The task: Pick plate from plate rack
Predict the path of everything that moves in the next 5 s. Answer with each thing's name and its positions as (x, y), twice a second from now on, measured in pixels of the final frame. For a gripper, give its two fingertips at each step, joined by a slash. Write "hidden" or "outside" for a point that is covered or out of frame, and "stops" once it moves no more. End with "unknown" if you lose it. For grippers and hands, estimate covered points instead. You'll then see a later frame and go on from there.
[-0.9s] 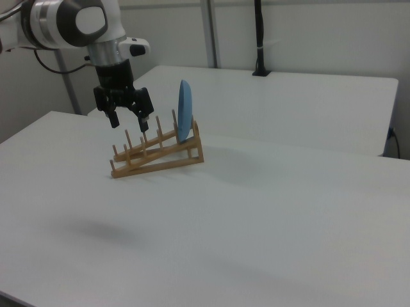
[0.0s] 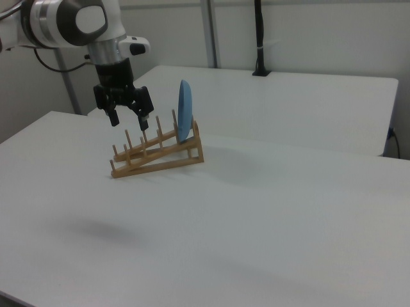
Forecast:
blue plate: (184, 111) (184, 111) (184, 111) (184, 111) (184, 111) (184, 111) (184, 111) (184, 110) (182, 103) (174, 104) (162, 110)
black robot gripper: (115, 125)/(144, 129) (137, 117)/(159, 120) (159, 108)/(173, 112) (181, 99)/(188, 103) (183, 98)/(190, 101) (184, 97)/(190, 101) (185, 98)/(191, 101) (186, 97)/(191, 100) (185, 93)/(189, 95) (181, 94)/(185, 97) (177, 100)/(181, 103)

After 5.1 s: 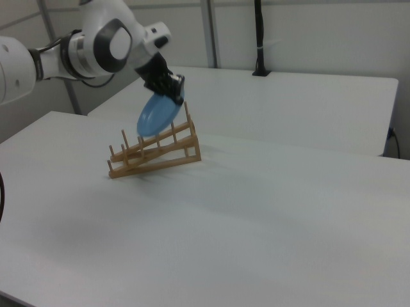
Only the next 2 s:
blue plate: (160, 111) (137, 167) (134, 187) (131, 206) (128, 226)
black robot gripper: (177, 101)/(181, 104) (167, 158)/(172, 159) (163, 175)/(173, 177) (159, 192)/(173, 194) (154, 210)/(174, 212)

